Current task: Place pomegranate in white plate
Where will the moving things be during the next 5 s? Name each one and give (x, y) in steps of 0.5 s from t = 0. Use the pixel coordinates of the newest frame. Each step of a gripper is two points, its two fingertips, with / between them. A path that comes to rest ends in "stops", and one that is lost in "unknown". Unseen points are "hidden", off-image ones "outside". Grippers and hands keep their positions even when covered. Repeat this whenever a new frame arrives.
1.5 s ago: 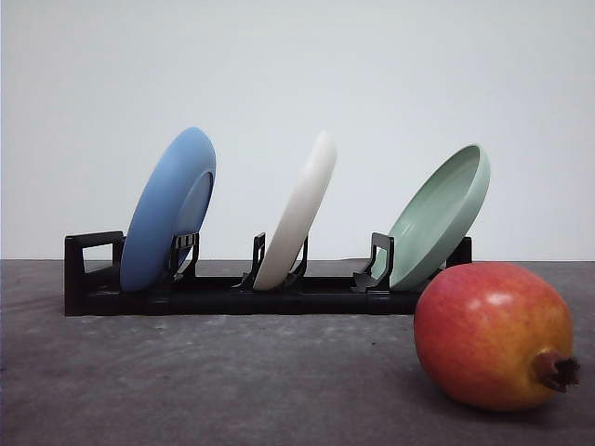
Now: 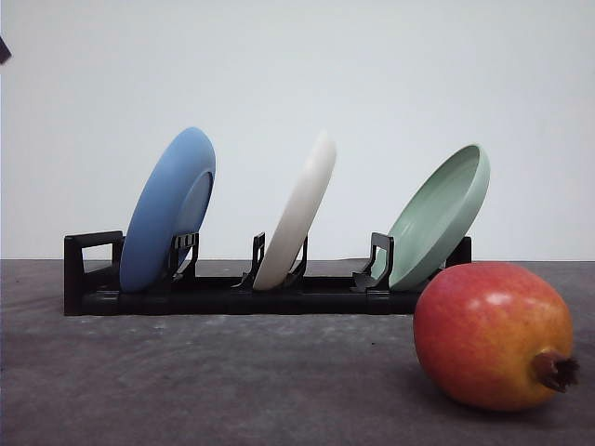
white plate: (296, 212) (296, 212) (296, 212) (296, 212) (295, 210) (294, 193) (292, 176) (283, 113) (198, 107) (139, 167) (156, 278)
robot's left gripper: outside (7, 51)/(36, 20) (151, 31)/(173, 4) (284, 109)/(316, 101) (320, 177)/(355, 177) (330, 180)/(338, 180) (336, 165)/(336, 165) (324, 36)/(324, 36) outside (144, 89)/(144, 89) (158, 300)/(158, 300)
robot's right gripper: outside (593, 58)/outside stops

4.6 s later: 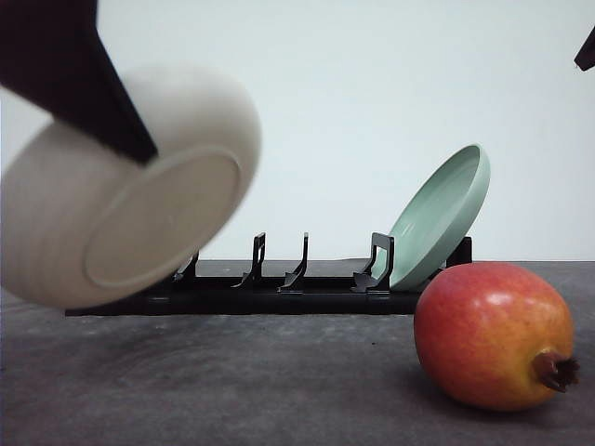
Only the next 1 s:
white plate: (130, 188) (163, 301) (178, 339)
robot's left gripper: (144, 125)/(144, 125) (161, 321)/(161, 321) (191, 344)/(185, 370)

